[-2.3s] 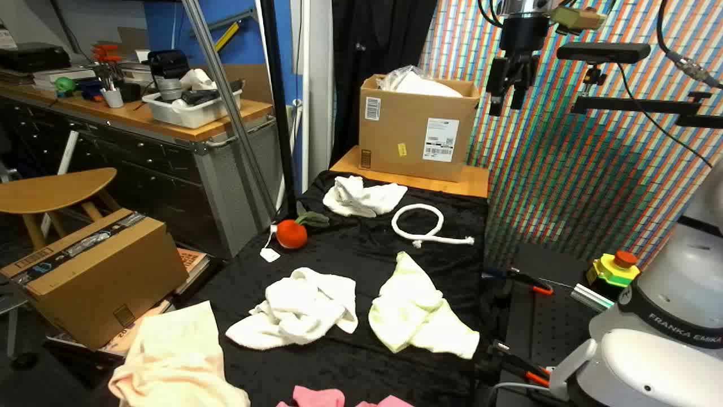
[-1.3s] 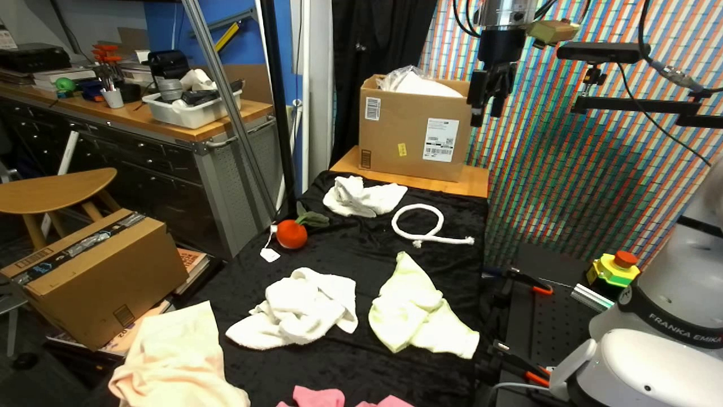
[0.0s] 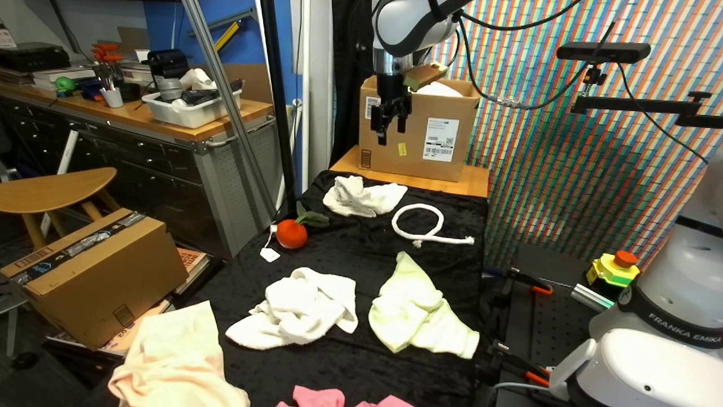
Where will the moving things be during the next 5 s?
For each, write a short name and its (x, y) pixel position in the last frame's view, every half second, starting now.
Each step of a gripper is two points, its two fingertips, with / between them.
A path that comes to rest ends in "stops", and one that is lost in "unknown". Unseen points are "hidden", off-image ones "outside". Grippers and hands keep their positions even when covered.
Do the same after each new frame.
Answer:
small white cloth: (363, 198) (363, 198) (363, 198) (363, 198) (364, 199) (369, 198) (373, 195) (385, 182) (423, 165) (436, 181) (433, 197)
gripper: (401, 132)/(384, 144) (384, 136)/(368, 148) (374, 162)/(356, 169) (370, 183)/(352, 191) (366, 191)/(348, 199) (365, 195)/(353, 201) (367, 192)/(364, 194) (389, 170)/(387, 171) (428, 149)/(426, 150) (438, 164)/(437, 166) (425, 161)/(418, 169)

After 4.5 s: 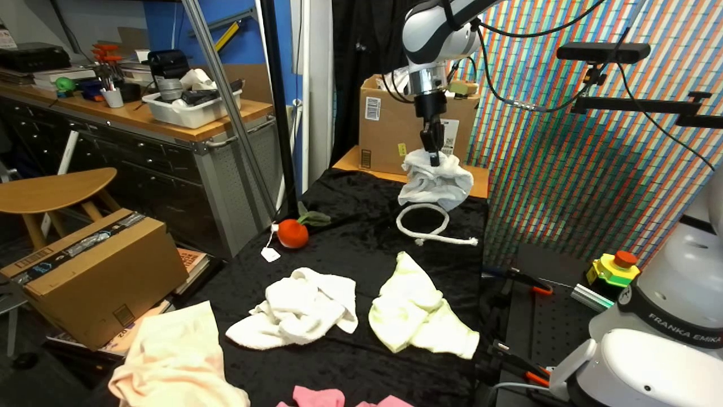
small white cloth: (436, 180) (434, 196) (431, 212) (429, 223) stops
gripper: (438, 163)/(437, 165) (428, 162)/(421, 169) (385, 159)/(374, 172) (349, 181)/(336, 199) (332, 205)/(315, 225) (314, 217)/(294, 237) (300, 224)/(279, 244) (302, 224)/(281, 244) (303, 218)/(281, 237) (308, 218)/(287, 237) (303, 222)/(293, 231)

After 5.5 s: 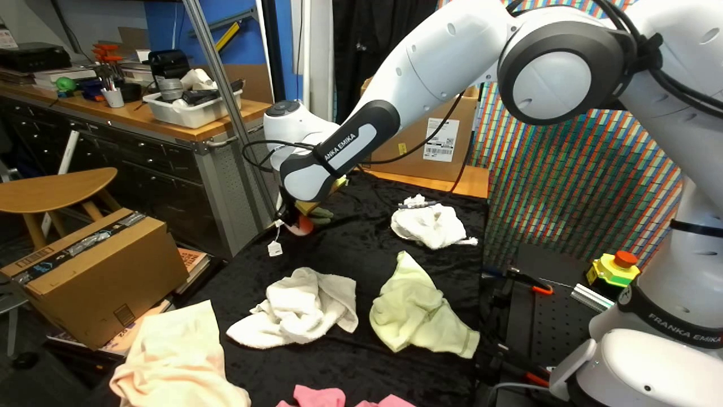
red plush radish with green leaves: (304, 220) (342, 210) (381, 199) (395, 202) (396, 209) (396, 210) (386, 215) stops
gripper: (303, 222)/(299, 226) (329, 204)/(326, 208) (383, 193)/(380, 197) (399, 202)/(396, 206) (398, 212)/(395, 215) (400, 205)/(389, 217) (391, 188)/(375, 206) (371, 192)/(360, 215) (343, 223)/(336, 254) (312, 248)/(302, 285) (278, 264)/(263, 305)

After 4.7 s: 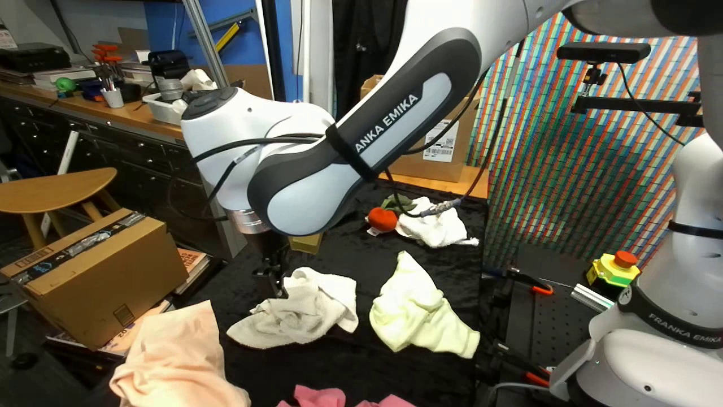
peach cloth: (176, 366) (176, 366) (176, 366) (176, 366) (176, 366) (176, 366) (176, 367) (175, 369) (173, 371) (169, 373) (183, 349)
gripper: (296, 255)/(284, 293) (260, 280)/(241, 324) (232, 333)/(203, 389) (196, 372)/outside (189, 391)/outside (187, 394)/outside (183, 378)/outside (179, 389)/outside (171, 401)/outside (160, 394)/(152, 404) (163, 307)/(155, 315)

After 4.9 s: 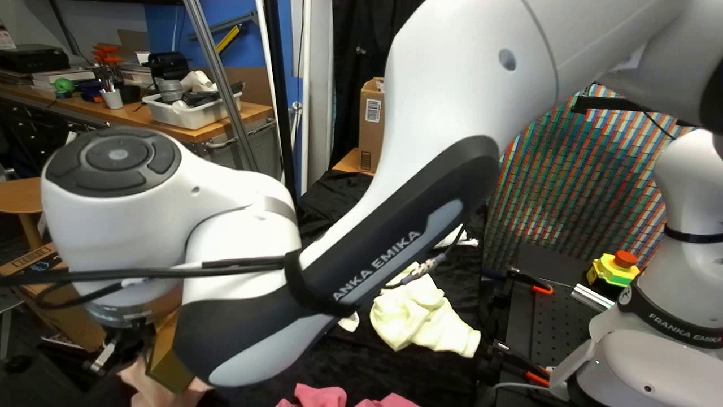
peach cloth: (164, 374) (235, 282) (312, 209) (379, 180) (410, 189) (408, 205) (408, 208) stops
gripper: (153, 339)/(144, 348) (223, 229)/(216, 234) (310, 165)/(303, 168) (393, 143)/(387, 144) (427, 161)/(422, 162) (418, 179)/(413, 180) (420, 180)/(402, 184) (408, 170)/(377, 178) (376, 196)/(346, 212) (356, 244)/(329, 269) (341, 286)/(314, 319)

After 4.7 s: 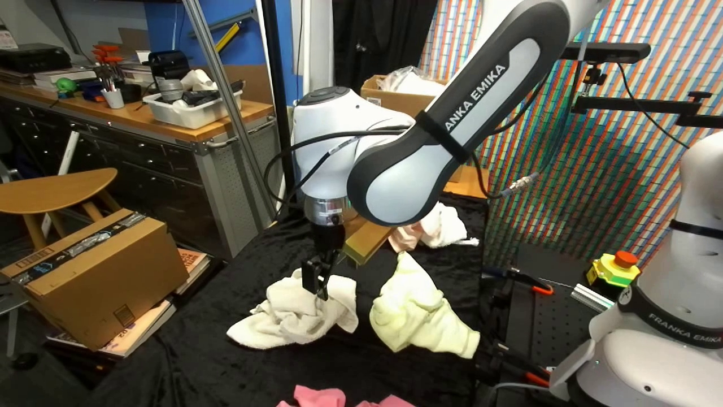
large white towel: (298, 309) (298, 309) (298, 309) (298, 309) (298, 309) (298, 309) (296, 310) (296, 308) (297, 303) (301, 289) (314, 265)
gripper: (351, 265)/(324, 294) (332, 304)/(303, 340) (325, 335)/(296, 378) (323, 341)/(297, 386) (319, 325)/(298, 369) (308, 302)/(289, 344) (307, 278)/(287, 316) (310, 277)/(292, 307) (305, 286)/(299, 295) (303, 274)/(301, 277) (321, 234)/(318, 236)

